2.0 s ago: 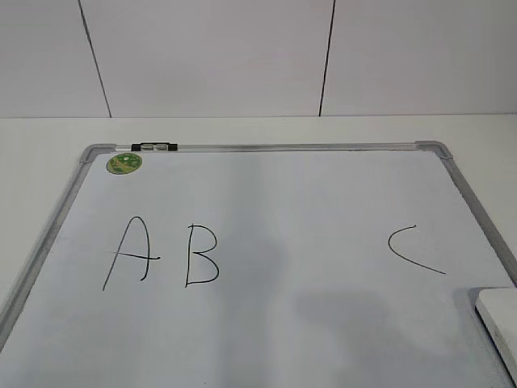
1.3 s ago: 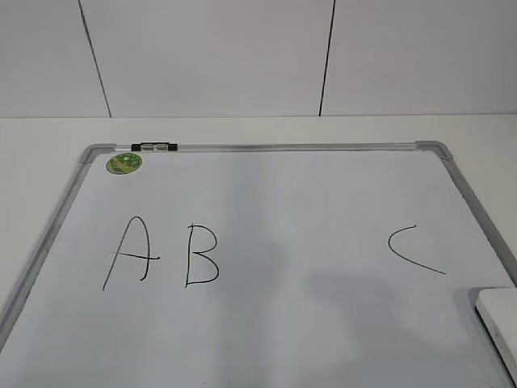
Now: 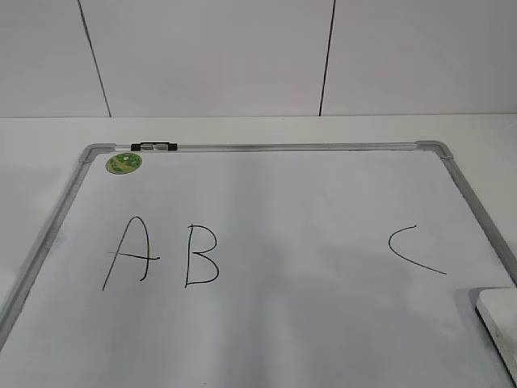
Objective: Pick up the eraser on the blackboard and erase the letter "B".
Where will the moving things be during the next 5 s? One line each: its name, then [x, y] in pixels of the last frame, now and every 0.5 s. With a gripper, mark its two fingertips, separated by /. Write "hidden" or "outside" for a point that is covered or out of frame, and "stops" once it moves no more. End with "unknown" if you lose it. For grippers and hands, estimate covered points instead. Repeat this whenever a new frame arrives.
left gripper: outside outside [35, 247]/[11, 247] [41, 254]/[17, 254] [42, 257]/[29, 257] stops
right gripper: outside outside outside outside outside outside outside outside [494, 361]/[515, 354] [498, 360]/[515, 353] [494, 350]/[515, 341]

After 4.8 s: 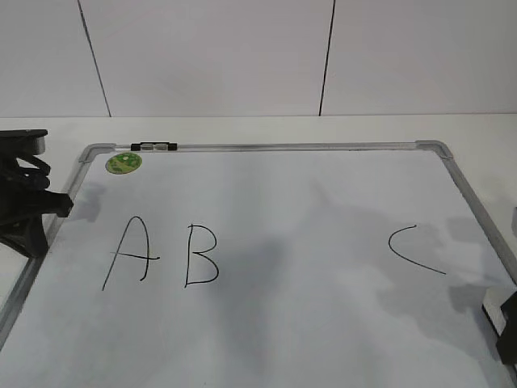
white board eraser: [515, 335] [513, 324] [424, 247] [318, 228] [251, 238] [227, 251] [209, 263] [232, 245] [263, 222] [239, 223] [206, 237]
right gripper: [501, 360]/[515, 352] [484, 336]/[515, 326] [387, 251]/[455, 239] [286, 236]/[349, 218] [223, 251]/[279, 229] [201, 266]/[254, 240] [184, 281]/[237, 251] [207, 261]/[259, 235] [239, 235]/[289, 214] [215, 239]/[265, 215] [182, 254]/[233, 227]

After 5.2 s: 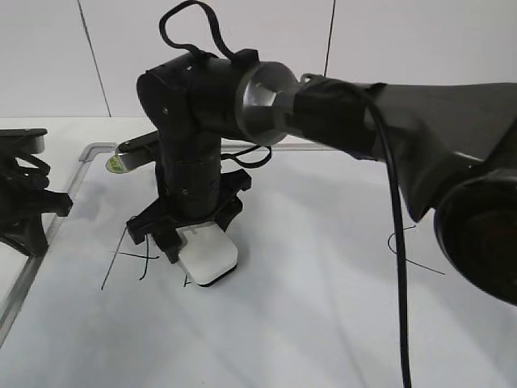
white board eraser: [197, 243] [238, 216] [232, 205] [211, 199] [224, 234] [226, 268] [220, 276] [192, 307] [205, 297] [267, 245] [292, 216]
right gripper: [173, 261]/[224, 232] [214, 230]/[264, 209] [204, 220]/[258, 193] [180, 217]/[239, 183] [200, 259]/[253, 223] [202, 292]/[253, 254] [195, 300]/[248, 264] [168, 334]/[221, 290] [179, 320]/[233, 282] [241, 258]/[293, 234] [265, 230]/[321, 205]

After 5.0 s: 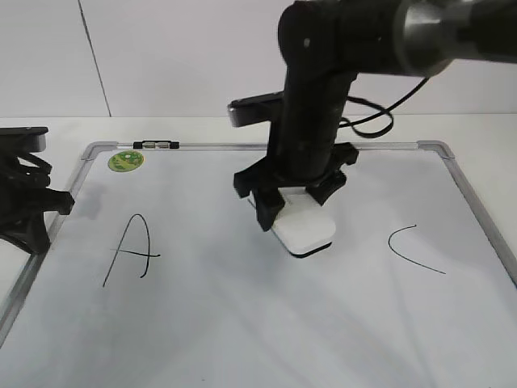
white board eraser: [292, 216] [414, 187] [470, 183] [474, 199] [476, 212] [473, 220] [470, 224] stops
left gripper: [44, 253]/[33, 254] [44, 253]/[33, 254] [44, 253]/[33, 254] [44, 253]/[33, 254] [44, 253]/[33, 254] [44, 253]/[33, 254] [44, 253]/[33, 254] [44, 253]/[33, 254] [41, 239]/[20, 239] [34, 217]/[8, 217] [2, 142]/[0, 144]
right gripper: [265, 230]/[321, 205] [381, 196]/[446, 182] [436, 190]/[504, 181] [443, 205]/[510, 198] [447, 218]/[512, 212] [443, 227]/[506, 221] [440, 228]/[503, 226] [445, 186]/[502, 188] [470, 119]/[510, 121] [493, 58]/[515, 61] outside

